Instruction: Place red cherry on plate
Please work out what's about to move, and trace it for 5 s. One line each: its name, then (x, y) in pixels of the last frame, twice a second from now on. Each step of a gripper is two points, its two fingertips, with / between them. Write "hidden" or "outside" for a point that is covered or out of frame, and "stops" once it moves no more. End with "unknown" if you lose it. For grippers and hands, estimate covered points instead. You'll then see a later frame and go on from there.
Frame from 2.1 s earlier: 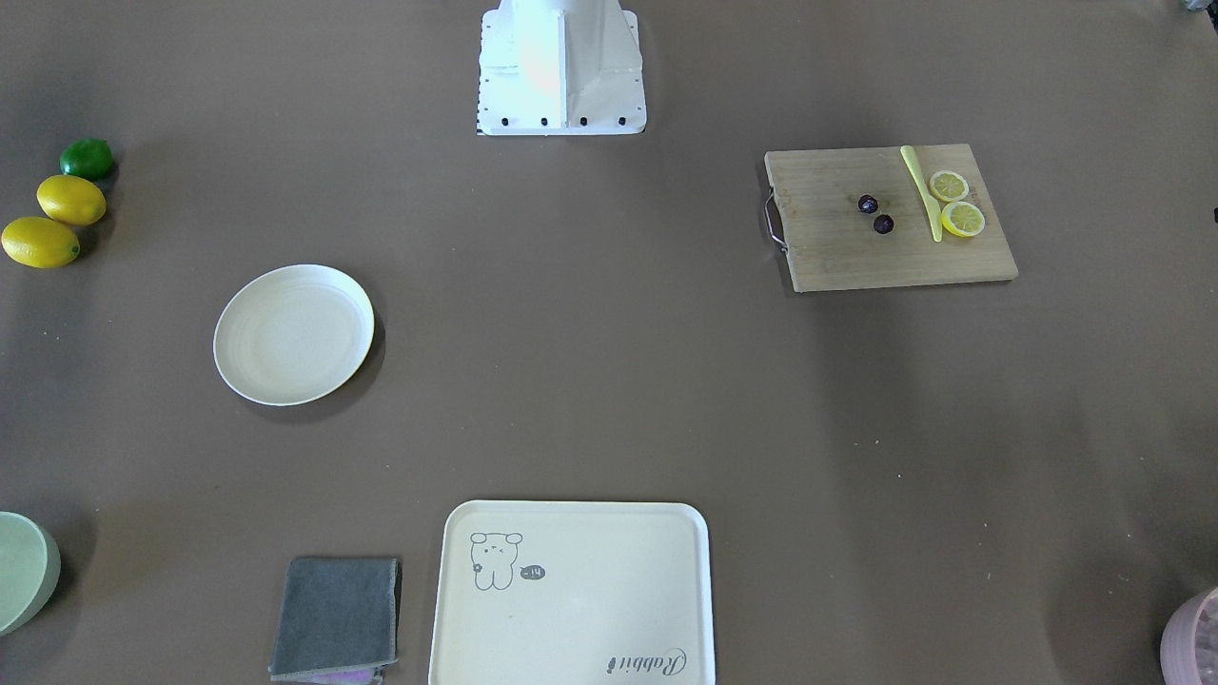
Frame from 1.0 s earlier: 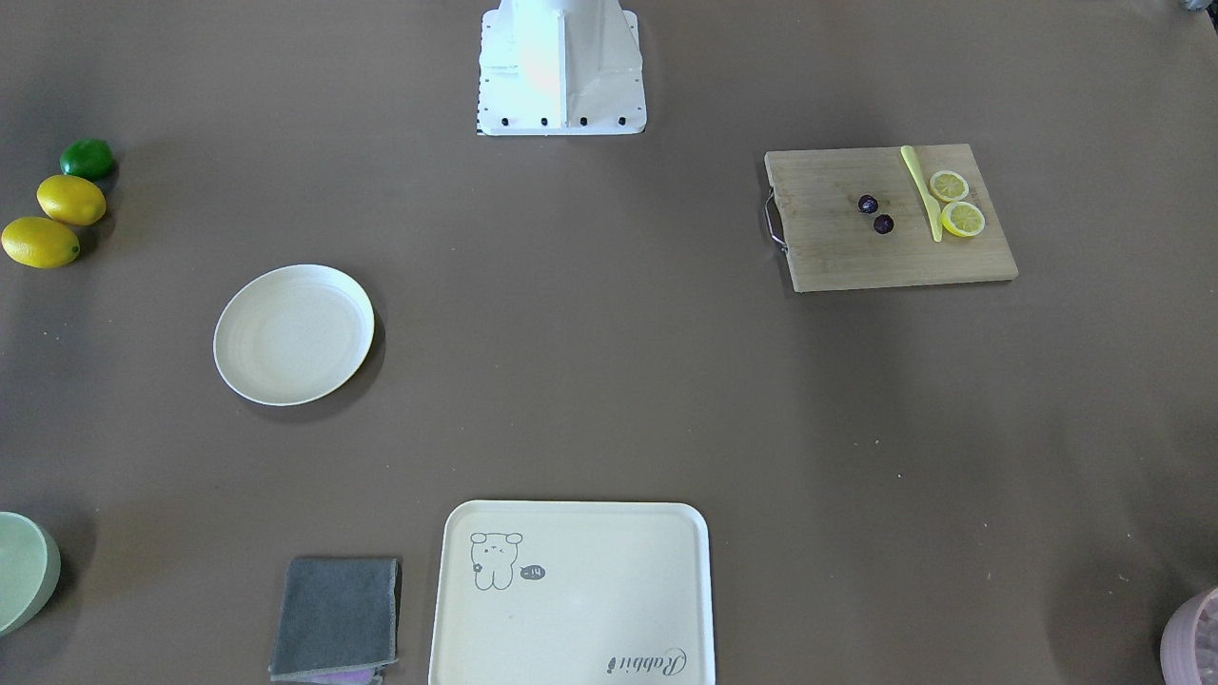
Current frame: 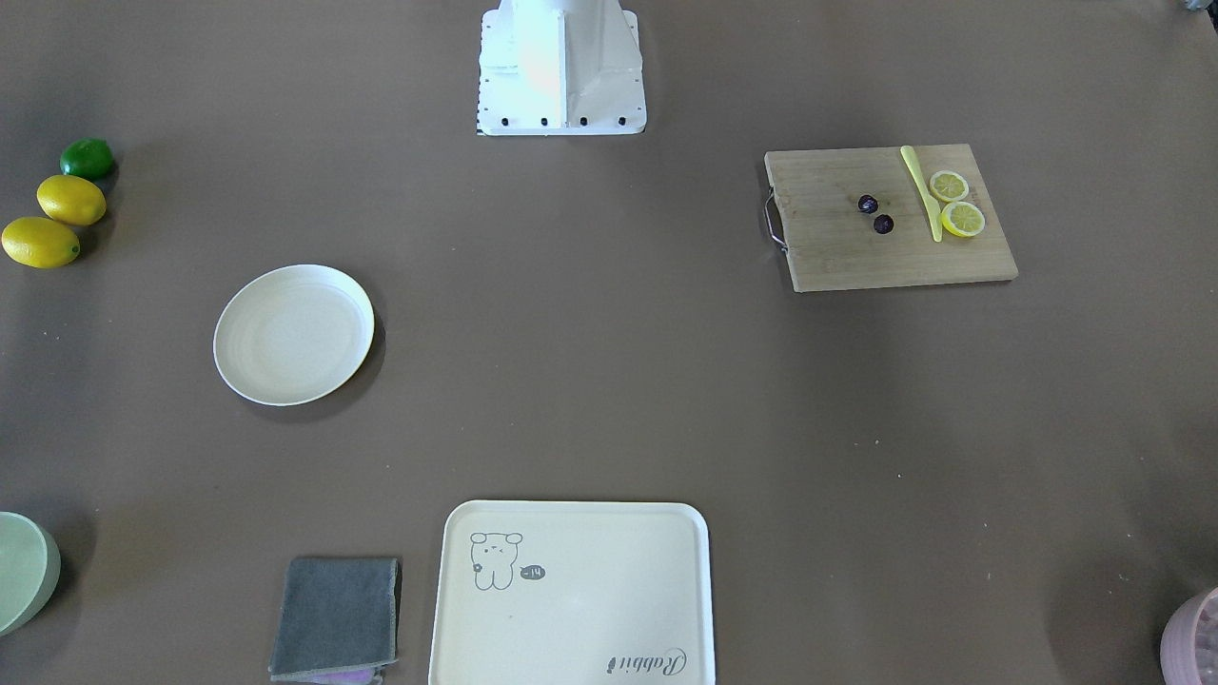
robot's left gripper: outside outside outside (1214, 215)/(1149, 203) (1042, 227)/(990, 225) (920, 227)/(876, 232) (886, 221)/(848, 225) (891, 221)/(864, 224) (884, 224)/(871, 225) (864, 216)/(856, 217) (857, 213)/(850, 214)

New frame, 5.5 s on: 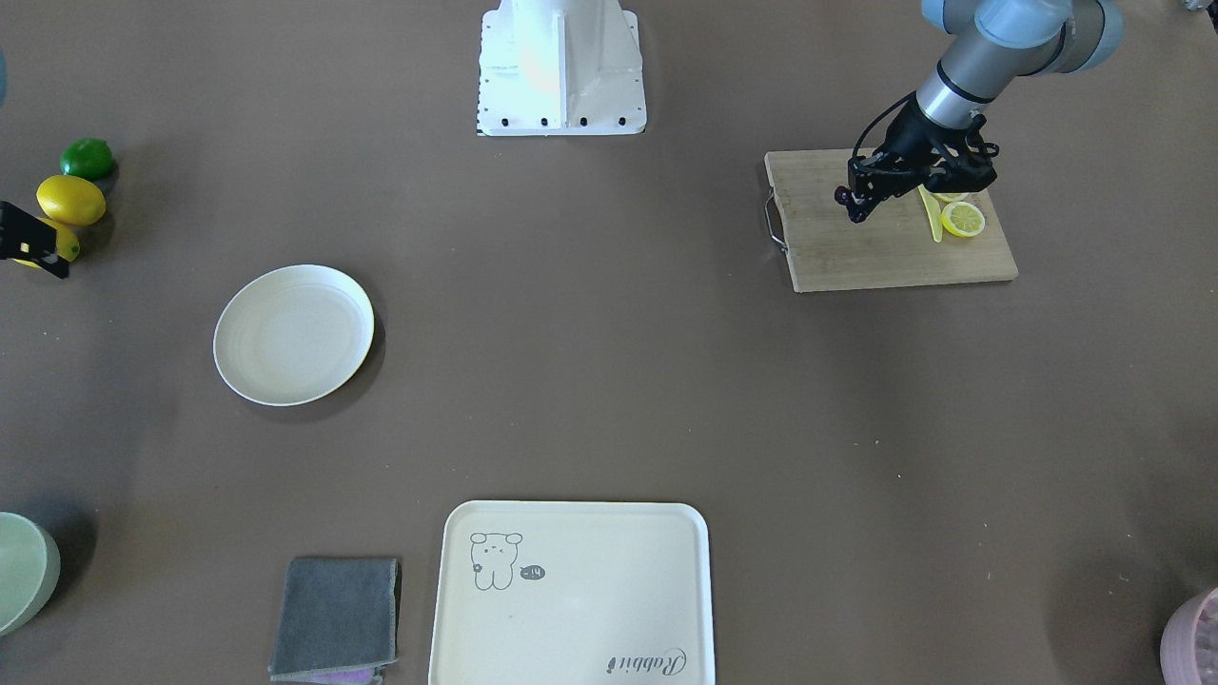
pair of dark red cherries: (851, 204) (852, 204) (852, 205) (809, 208) (753, 211) (697, 214) (656, 223) (619, 235) (600, 242) (596, 246) (593, 250)
round cream plate: (293, 335) (293, 335) (293, 335) (355, 321) (434, 302) (513, 284) (550, 270) (574, 257) (584, 251) stops
robot's left gripper: (858, 214)/(850, 214) (859, 214)/(852, 215) (860, 215)/(852, 215) (859, 216)/(852, 216) (825, 220)/(817, 220) (720, 226)/(712, 227) (631, 243)/(623, 244) (614, 249)/(606, 250) (604, 237)/(596, 238) (605, 238)/(589, 240) (644, 247)/(599, 253)
robot's right gripper: (63, 268)/outside (200, 317)/(142, 329) (232, 336)/(185, 346) (233, 338)/(227, 339) (292, 327)/(290, 327) (439, 287)/(436, 288) (513, 248)/(511, 248) (536, 243)/(509, 247) (499, 246)/(440, 253) (420, 251)/(360, 258) (359, 263)/(298, 270)

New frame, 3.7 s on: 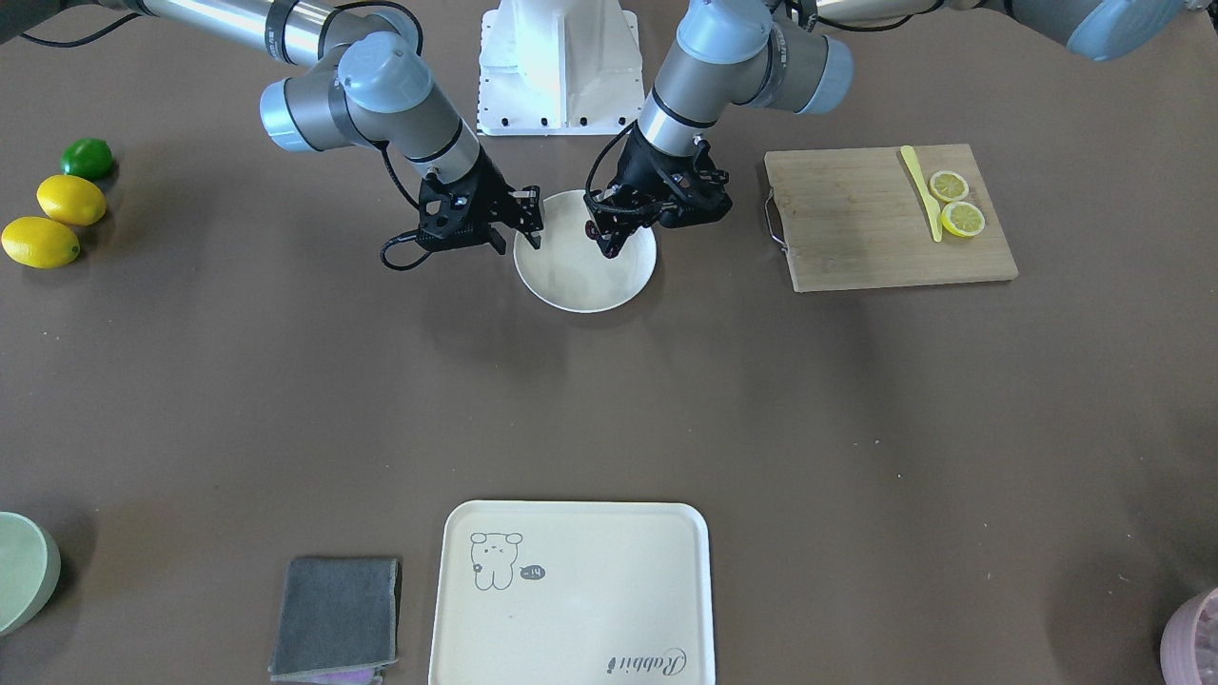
robot's left gripper: (610, 242)/(602, 243) (604, 238)/(593, 240) (614, 238)/(584, 243) (699, 260)/(639, 265) (943, 299)/(869, 291) (1216, 292)/(1136, 274) outside/(1213, 230) outside/(1212, 223) outside/(1213, 219) outside/(1202, 203) outside/(1201, 203)
robot's right gripper: (533, 244)/(485, 250) (458, 252)/(398, 258) (400, 251)/(340, 258) (284, 280)/(220, 289) (101, 280)/(27, 296) outside outside outside outside outside outside

